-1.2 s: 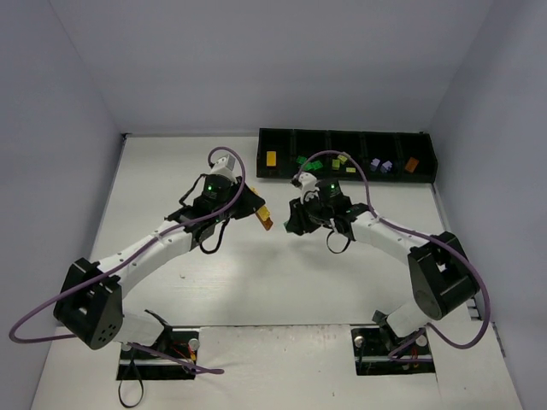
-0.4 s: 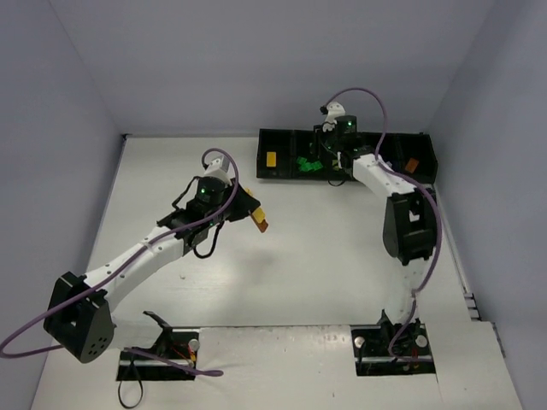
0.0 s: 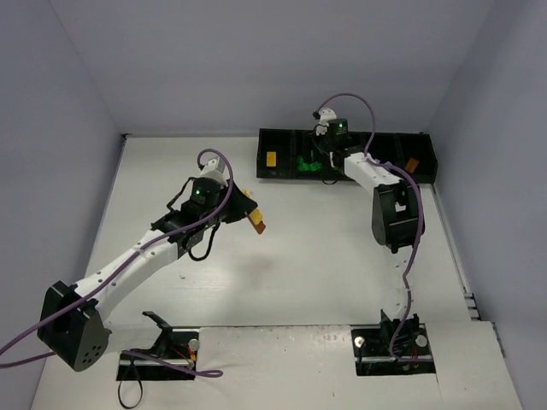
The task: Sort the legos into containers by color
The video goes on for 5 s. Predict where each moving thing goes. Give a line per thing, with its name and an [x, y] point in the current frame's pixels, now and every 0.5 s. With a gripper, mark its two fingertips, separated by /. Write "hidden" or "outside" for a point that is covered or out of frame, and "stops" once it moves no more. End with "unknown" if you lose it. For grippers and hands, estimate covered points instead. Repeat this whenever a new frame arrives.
long yellow lego brick: [253, 212] [257, 200] [262, 186] [264, 185] [264, 187] [264, 187] [265, 187] [269, 177] [276, 156] hidden [279, 161]
brown lego brick: [259, 226] [263, 214] [269, 201] [271, 200] [270, 200] [267, 200] [264, 201] [282, 196] [317, 187] [326, 183] [372, 159]
robot's left gripper: [254, 204]/[255, 204] [260, 185]/[261, 185] [264, 179]/[265, 179] [265, 179]/[266, 179] [265, 180]/[266, 179] [265, 180]/[266, 180] [267, 183]/[268, 183] [265, 176]/[266, 175] [279, 145]/[280, 145] [276, 139]/[291, 140] [259, 136]/[278, 137]
robot's right gripper: [301, 152]/[315, 149] [295, 176]/[310, 166] [271, 210]/[282, 191] [268, 213]/[278, 198] [268, 209]/[275, 198] [268, 203]/[271, 198] [265, 208]/[269, 204] [282, 211]/[286, 208] [315, 195]/[321, 193] [322, 194]/[328, 193] [379, 164]/[385, 166]

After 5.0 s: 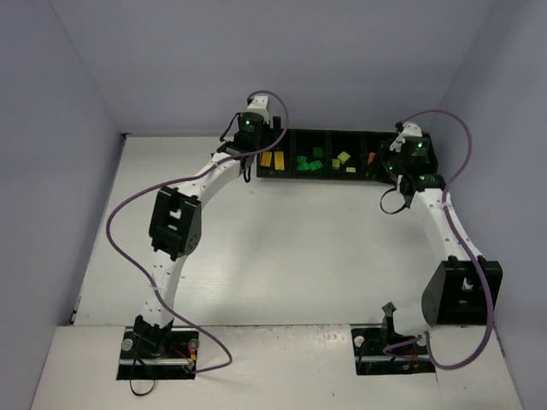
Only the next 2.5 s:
brown lego brick: [372, 159] hidden [410, 166] stops
robot's left gripper: [263, 137]/[281, 137] [219, 169]/[241, 170] [191, 216]/[214, 215] [181, 215]/[205, 213] [171, 216]/[196, 215] [164, 219]/[189, 217]
robot's right gripper: [368, 168]/[374, 169] [424, 146]/[431, 148] [404, 152]/[421, 154] [406, 132]/[433, 136] [410, 155]/[445, 162] [393, 191]/[429, 193]

